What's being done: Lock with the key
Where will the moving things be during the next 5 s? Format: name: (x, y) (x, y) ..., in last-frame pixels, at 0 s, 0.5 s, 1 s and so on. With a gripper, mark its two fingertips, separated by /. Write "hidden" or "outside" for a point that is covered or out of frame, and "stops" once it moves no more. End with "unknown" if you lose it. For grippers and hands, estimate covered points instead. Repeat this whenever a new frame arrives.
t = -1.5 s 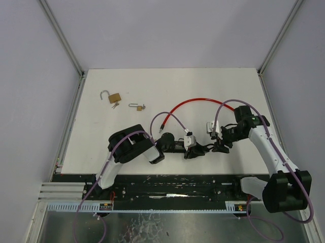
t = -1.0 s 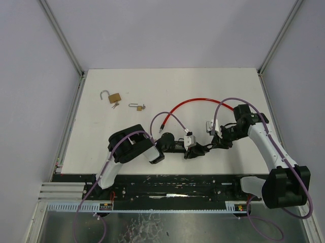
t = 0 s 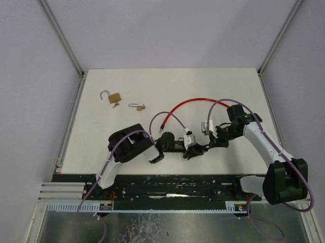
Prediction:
black padlock: (204, 148) (203, 148) (202, 147) (201, 147) (200, 146) (199, 145) (200, 154) (200, 156) (200, 147) stops
robot's left gripper: (204, 150)/(204, 153) (203, 149)/(204, 152) (202, 149)/(203, 153) (202, 148)/(202, 152) (200, 147)/(201, 151) (200, 146)/(201, 150) (200, 149)/(200, 152) (203, 161)/(203, 165) (204, 149)/(205, 152) stops
robot's right gripper: (209, 147)/(209, 147) (208, 146)/(208, 146) (209, 147)/(209, 147) (207, 145)/(207, 145) (206, 145)/(206, 145) (204, 143)/(204, 143) (201, 152)/(201, 152) (203, 163)/(203, 163) (199, 149)/(197, 143) (207, 145)/(208, 126) (204, 149)/(203, 137)

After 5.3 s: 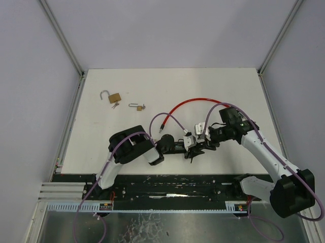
black padlock: (199, 146) (199, 145) (203, 143) (204, 143) (204, 144) (204, 144) (203, 144) (207, 146) stops
robot's right gripper: (199, 149)/(198, 140) (200, 144)/(200, 144) (205, 140)/(205, 140) (208, 142)/(208, 141) (208, 143)/(208, 143) (207, 143)/(207, 142) (207, 142)/(207, 141) (210, 142)/(211, 136) (215, 148)/(215, 142) (215, 149)/(215, 144) (216, 147)/(216, 147)

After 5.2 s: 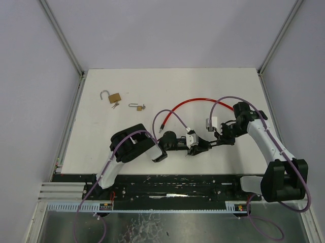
black padlock: (209, 144) (208, 145) (208, 146) (208, 147) (208, 148) (209, 149) (211, 147) (214, 145) (213, 146) (213, 147) (214, 149)
black-headed keys: (191, 152) (190, 153) (190, 154) (191, 153) hidden hidden hidden (201, 152) hidden hidden hidden
robot's left gripper: (208, 144)/(209, 150) (210, 147)/(210, 151) (210, 145)/(210, 152) (210, 148)/(210, 152) (208, 150)/(208, 154) (207, 150)/(207, 153) (207, 149)/(207, 153) (215, 144)/(215, 148) (217, 148)/(217, 152) (214, 147)/(214, 151) (215, 150)/(215, 154)
robot's right gripper: (217, 144)/(217, 144) (214, 145)/(214, 145) (216, 145)/(216, 145) (217, 146)/(217, 146) (217, 146)/(217, 138) (215, 149)/(215, 143) (215, 148)/(215, 146) (220, 142)/(220, 142) (221, 147)/(221, 147) (220, 146)/(220, 145) (225, 152)/(224, 142)

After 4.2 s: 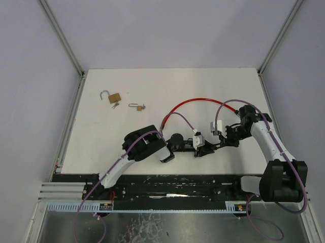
black padlock: (212, 147) (214, 148) (215, 149) (216, 150) (220, 148) (221, 147) (218, 148) (216, 148) (214, 147) (212, 145) (209, 143)
robot's left gripper: (214, 147)/(215, 151) (214, 150)/(215, 154) (215, 150)/(215, 154) (214, 150)/(215, 154) (210, 140)/(212, 153) (215, 141)/(217, 152) (216, 148)/(217, 154) (215, 150)/(215, 154) (213, 148)/(213, 151) (211, 145)/(211, 149) (208, 143)/(209, 147)
robot's right gripper: (220, 145)/(220, 145) (223, 150)/(223, 140) (224, 153)/(224, 145) (223, 151)/(223, 151) (233, 145)/(233, 145) (227, 146)/(227, 146) (225, 146)/(225, 146) (223, 147)/(223, 147) (220, 148)/(220, 148) (217, 146)/(217, 146) (214, 144)/(214, 144)

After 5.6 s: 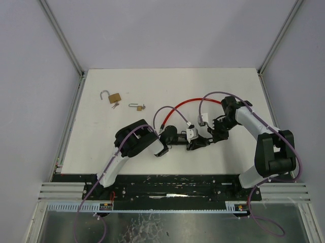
black padlock: (206, 141) (202, 138) (200, 145) (201, 142) (204, 139) (209, 138) (210, 140) stops
black-headed keys: hidden hidden hidden hidden (195, 145) (197, 145) (200, 147) (200, 148) (202, 146) (200, 146) (199, 148)
robot's left gripper: (207, 141)/(207, 145) (203, 139)/(204, 143) (202, 145)/(202, 148) (204, 154)/(204, 157) (200, 131)/(204, 144) (196, 125)/(199, 141) (207, 138)/(207, 152) (211, 141)/(211, 151) (199, 136)/(200, 146) (204, 142)/(204, 147) (206, 145)/(206, 145)
robot's right gripper: (212, 142)/(212, 142) (206, 138)/(206, 138) (198, 148)/(198, 148) (200, 156)/(200, 156) (204, 138)/(204, 138) (212, 130)/(212, 129) (213, 139)/(213, 139) (211, 139)/(211, 138) (216, 138)/(216, 138) stops

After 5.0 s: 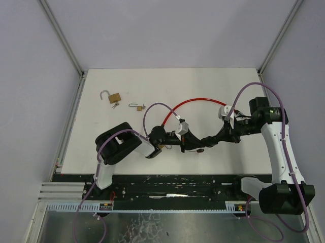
black padlock: (212, 140) (216, 131) (216, 124) (216, 122) (216, 123) (215, 123) (214, 123) (213, 124) (212, 125) (212, 125) (209, 126)
black-headed keys: (199, 148) (188, 137) (165, 111) (158, 86) (164, 92) hidden (165, 94) stops
robot's left gripper: (205, 145)/(205, 145) (196, 138)/(196, 138) (166, 112)/(166, 112) (161, 85)/(161, 85) (164, 91)/(165, 90) (164, 96)/(171, 92) (187, 107)/(191, 122) (203, 122)/(206, 141) (208, 119)/(213, 136) (209, 119)/(212, 129) (206, 123)/(209, 133)
robot's right gripper: (215, 139)/(215, 138) (222, 126)/(222, 126) (220, 122)/(220, 122) (220, 121)/(220, 121) (219, 122)/(220, 121) (219, 122)/(219, 122) (218, 122)/(218, 122) (217, 123)/(217, 122) (216, 124)/(216, 123) (215, 124)/(216, 124) (212, 128)/(218, 119)

